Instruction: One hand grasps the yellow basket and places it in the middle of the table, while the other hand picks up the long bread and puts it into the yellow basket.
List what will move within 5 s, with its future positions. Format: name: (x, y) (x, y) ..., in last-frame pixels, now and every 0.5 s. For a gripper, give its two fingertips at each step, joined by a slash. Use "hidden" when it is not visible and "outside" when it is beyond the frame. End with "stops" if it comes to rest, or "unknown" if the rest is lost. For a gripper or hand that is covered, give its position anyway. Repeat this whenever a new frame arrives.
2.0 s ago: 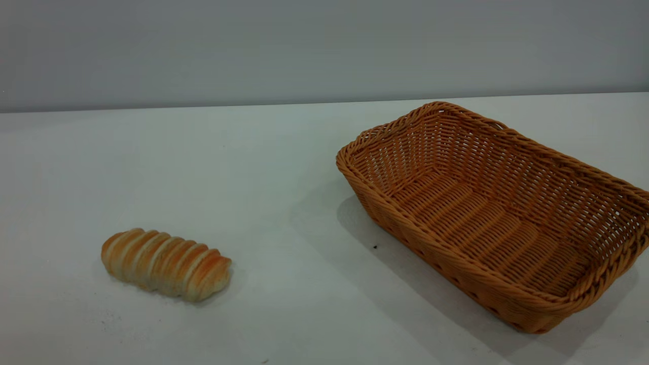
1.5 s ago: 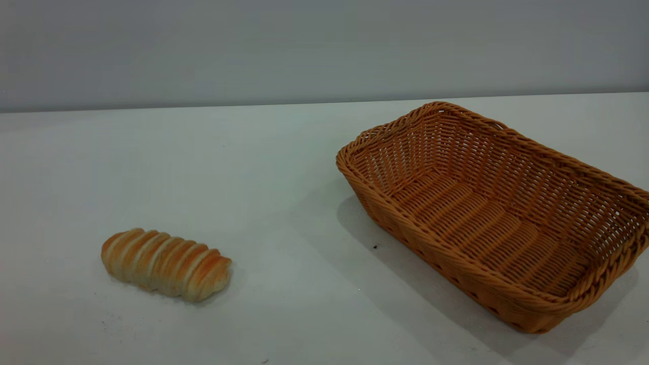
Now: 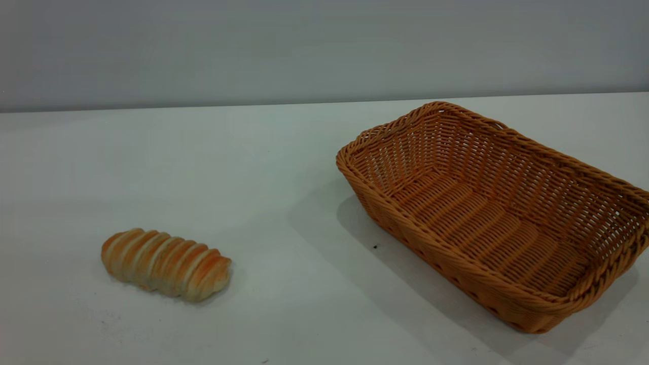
orange-yellow wicker basket: (495, 215) (495, 215) (495, 215) (494, 214) (493, 212) (448, 223) (408, 209) (367, 216) (355, 225) stops
robot's left gripper: outside outside outside outside outside outside outside outside outside outside/(23, 169) (74, 206)/(115, 181)
robot's right gripper: outside outside (589, 195)/outside (580, 245)/(647, 262) (570, 273)/(633, 291) (583, 260)/(591, 262) (545, 213)/(550, 214) (485, 215)/(491, 216) (458, 214)/(509, 214) (493, 132)/(540, 126) (593, 62)/(638, 60)

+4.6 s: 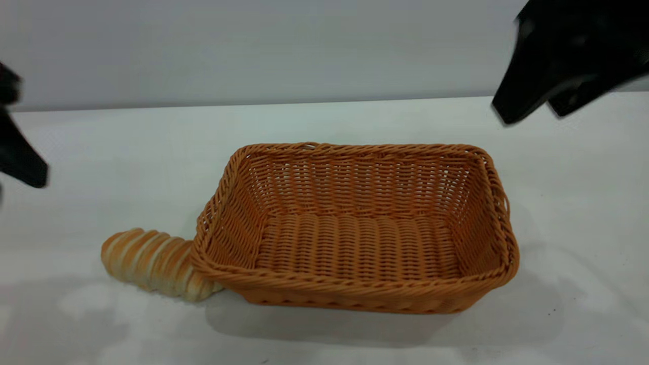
long ridged bread: (166, 265) (166, 265) (166, 265) (177, 265) (121, 249) (131, 132) (284, 155) (348, 226) (354, 229) stops
robot's left gripper: outside/(45, 176) (85, 212)/(124, 187) (117, 250)/(153, 226) (156, 256)/(173, 245) (107, 235)/(111, 234) (104, 110)/(108, 109) (266, 130)/(270, 129) (319, 170)/(336, 170) (305, 109)/(344, 121) outside outside
robot's right gripper: (507, 108)/(552, 104) (620, 62)/outside outside outside outside outside outside outside outside outside outside

